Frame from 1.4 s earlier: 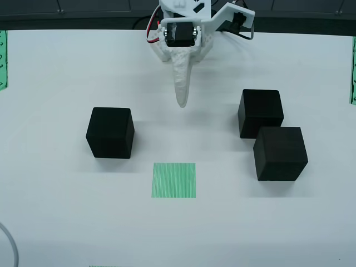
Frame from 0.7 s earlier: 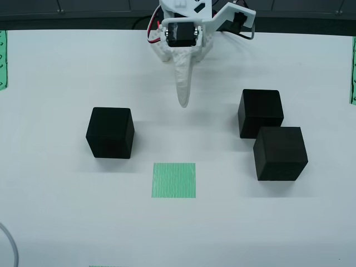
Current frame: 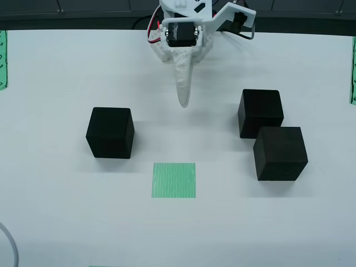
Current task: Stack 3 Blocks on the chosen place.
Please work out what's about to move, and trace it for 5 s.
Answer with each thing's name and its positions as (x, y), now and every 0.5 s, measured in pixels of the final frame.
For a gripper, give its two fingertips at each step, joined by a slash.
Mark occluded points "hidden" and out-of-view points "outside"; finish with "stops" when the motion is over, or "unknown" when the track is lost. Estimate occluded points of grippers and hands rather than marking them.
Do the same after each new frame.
black cube: (261, 113) (261, 113) (261, 113) (261, 113) (261, 113) (261, 113) (264, 113) (268, 112) (268, 87) (258, 86) (199, 132)
white robot gripper: (184, 103)/(184, 106) (196, 93)/(206, 94) (209, 82)/(229, 82) (217, 79)/(254, 75) (225, 87)/(275, 76) (237, 100)/(290, 88) (243, 107)/(293, 98) (248, 112)/(293, 107) (245, 84)/(294, 79) (233, 74)/(279, 82) (190, 117)/(201, 141)

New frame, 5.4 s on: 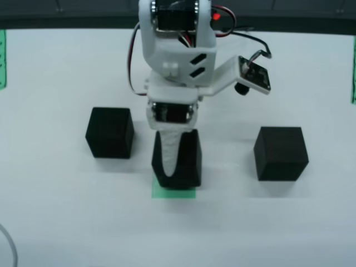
black cube: (177, 159) (181, 170) (175, 170) (170, 171) stops
white robot gripper: (172, 147)/(169, 175) (175, 157)/(172, 186) (170, 158)/(167, 187) (165, 159)/(161, 189) (165, 158)/(162, 190) (199, 139)/(206, 168) (236, 124)/(262, 153) (268, 115)/(307, 145) (280, 133)/(306, 169) (280, 146)/(298, 181) (279, 144)/(293, 171)

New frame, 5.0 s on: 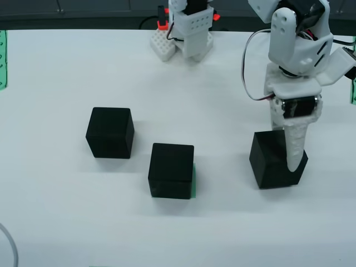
black cube: (278, 159) (261, 147) (236, 131) (191, 131) (171, 137) (163, 141) (163, 143) (163, 146) (163, 148) stops
white robot gripper: (279, 144)/(293, 171) (256, 128)/(279, 155) (224, 107)/(260, 133) (189, 111)/(204, 137) (174, 120)/(178, 148) (169, 126)/(168, 154) (169, 126)/(169, 156) (167, 119)/(170, 150) (164, 102)/(175, 128) (130, 83)/(135, 107) (101, 87)/(93, 116)

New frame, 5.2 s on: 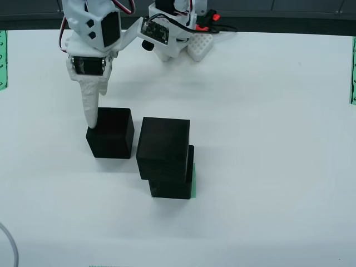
black cube: (110, 133) (112, 136) (112, 136) (113, 131) (97, 99) (120, 85) (165, 112) (165, 115) (162, 111) stops
white robot gripper: (103, 95)/(92, 128) (101, 102)/(89, 135) (106, 123)/(97, 151) (108, 118)/(101, 144) (96, 81)/(85, 103) (117, 58)/(109, 78) (159, 90)/(156, 115) (160, 93)/(157, 118) (157, 89)/(154, 114) (156, 87)/(152, 111) (156, 87)/(152, 111)

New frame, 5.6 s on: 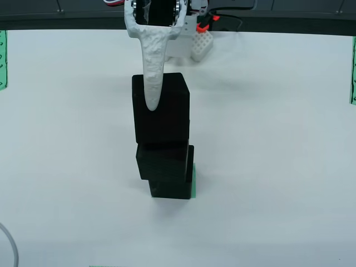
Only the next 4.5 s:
black cube: (161, 108) (161, 113) (162, 116) stops
white robot gripper: (156, 86)/(152, 110) (154, 52)/(149, 74) (155, 22)/(150, 41) (167, 24)/(165, 33) (174, 77)/(173, 81) (173, 100)/(172, 103) (171, 97)/(170, 101) stops

